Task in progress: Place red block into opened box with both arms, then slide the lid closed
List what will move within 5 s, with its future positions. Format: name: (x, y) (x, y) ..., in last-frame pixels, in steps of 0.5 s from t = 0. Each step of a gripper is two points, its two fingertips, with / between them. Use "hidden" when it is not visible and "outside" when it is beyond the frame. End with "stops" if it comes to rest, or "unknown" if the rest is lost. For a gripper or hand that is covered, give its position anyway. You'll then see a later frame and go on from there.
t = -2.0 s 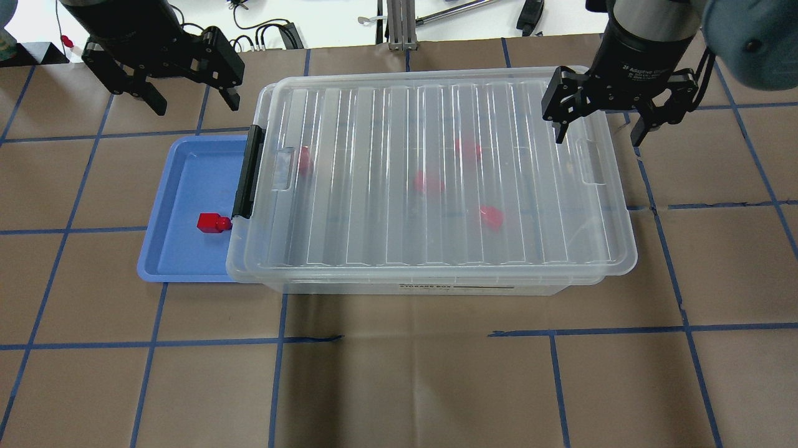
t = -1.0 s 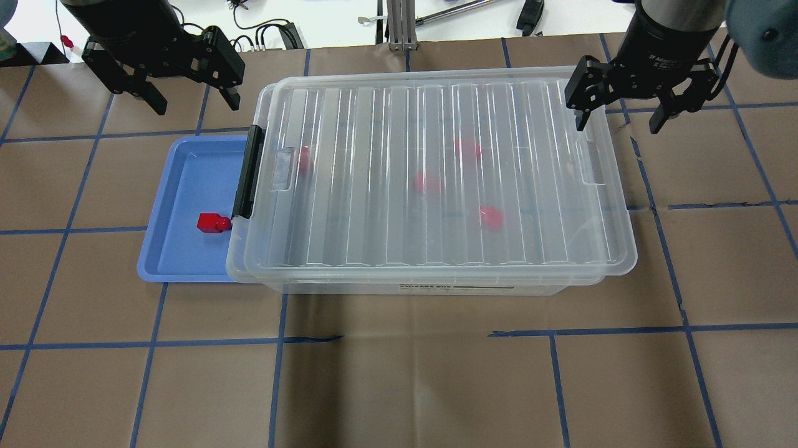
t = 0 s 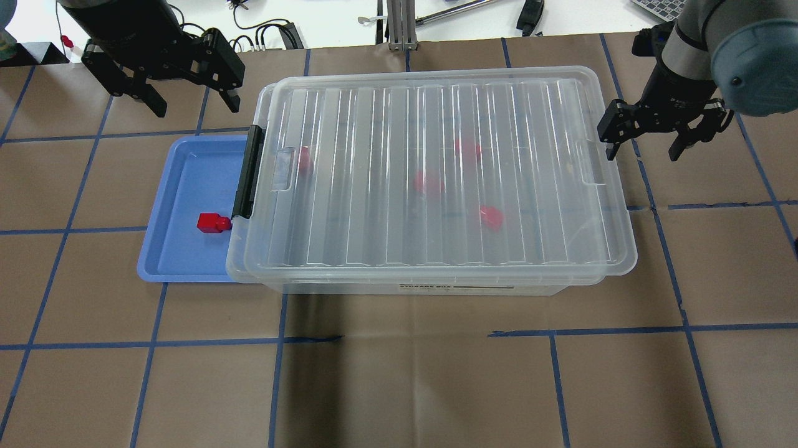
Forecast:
clear plastic lid: (438, 172) (438, 172) (438, 172) (443, 172) (460, 172) (472, 172) (496, 171) (521, 171) (550, 172) (568, 172) (572, 172)
robot's left gripper: (168, 112)/(235, 107) (168, 113)/(235, 108) (168, 113)/(235, 108) (169, 113)/(235, 108) (169, 115)/(236, 110) (168, 114)/(235, 109) (167, 110)/(233, 105) (167, 118)/(234, 114) (166, 118)/(231, 117) (150, 112)/(209, 121) (135, 111)/(176, 137)
robot's right gripper: (611, 155)/(669, 156) (606, 172)/(663, 174) (605, 178)/(661, 178) (613, 175)/(668, 172) (634, 173)/(689, 168) (655, 172)/(711, 166) (671, 172)/(726, 165) (697, 172)/(753, 164) (726, 174)/(782, 165) (745, 175)/outside (755, 170)/outside

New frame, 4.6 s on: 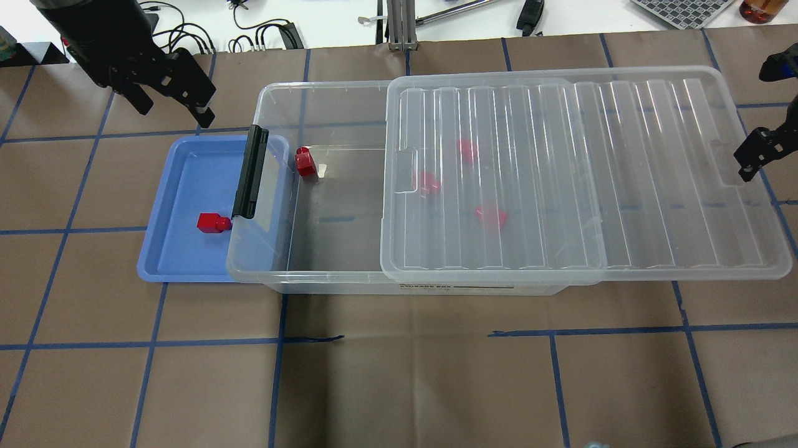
red block: (213, 223) (213, 223) (213, 223) (213, 223) (213, 223) (213, 223) (213, 223) (213, 223) (213, 217) (205, 195) (232, 146)
robot's left gripper: (151, 111)/(208, 123) (132, 112)/(170, 138) (139, 115)/(151, 151) (167, 136)/(170, 174) (180, 166)/(177, 206) (199, 190)/(196, 227) (210, 201)/(206, 236) (215, 211)/(213, 235) (211, 209)/(210, 222) (205, 176)/(203, 190) (227, 138)/(225, 154)
robot's right gripper: (747, 175)/outside (756, 168)/outside (741, 132)/outside (647, 101)/(720, 101) (570, 103)/(641, 111) (556, 107)/(626, 115) stops

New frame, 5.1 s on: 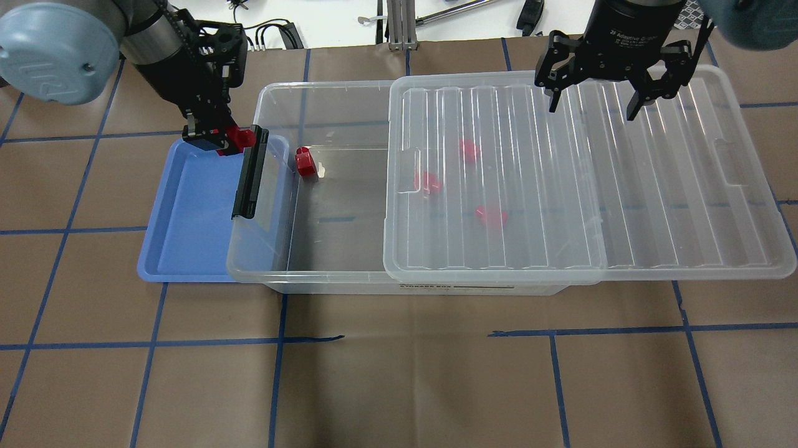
red block: (236, 139) (276, 152) (301, 175) (319, 199) (325, 203) (329, 204) stops
robot's left gripper: (235, 137)/(232, 153) (286, 154)/(284, 170) (306, 177)/(305, 192) (319, 196)/(318, 211) (324, 200)/(323, 214) (329, 198)/(329, 213) (323, 172)/(324, 209) (291, 143)/(290, 182) (261, 129)/(258, 171) (205, 121)/(223, 166) (187, 107)/(236, 136)
robot's right gripper: (555, 107)/(626, 115) (555, 108)/(626, 116) (554, 110)/(625, 118) (556, 111)/(627, 115) (555, 113)/(625, 113) (555, 113)/(625, 114) (563, 111)/(634, 110) (574, 111)/(645, 112) (608, 103)/(681, 107) (691, 101)/(765, 101) (760, 121)/outside

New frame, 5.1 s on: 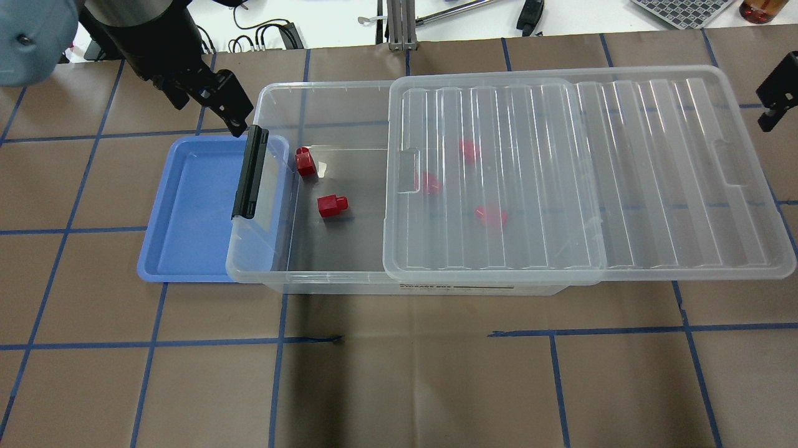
clear plastic lid: (574, 172) (574, 172) (574, 172) (574, 172) (574, 172) (569, 172) (560, 171) (540, 171) (522, 171) (509, 171) (496, 172)
robot's left gripper: (186, 107)/(239, 131) (195, 112)/(258, 114) (196, 113)/(259, 111) (189, 108)/(254, 106) stops
robot's right gripper: (765, 126)/outside (794, 165)/outside outside outside (796, 192)/outside (776, 207)/outside (755, 203)/outside (734, 197)/(795, 201) (715, 192)/(775, 194) (701, 189)/(762, 190) (689, 197)/(748, 199)

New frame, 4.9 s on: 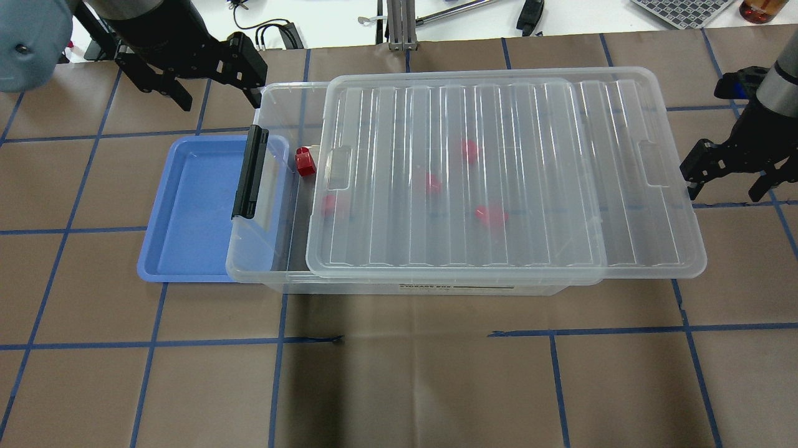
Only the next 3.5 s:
clear plastic lid: (499, 172) (485, 173) (474, 173) (456, 172) (447, 172) (440, 172) stops
robot's right gripper: (691, 195)/(751, 197) (677, 198)/(737, 201) (665, 196)/(723, 199) (647, 194)/(704, 197) (632, 194)/(689, 196) (626, 190)/(683, 194) (649, 152)/(710, 153) (624, 114)/(691, 116)

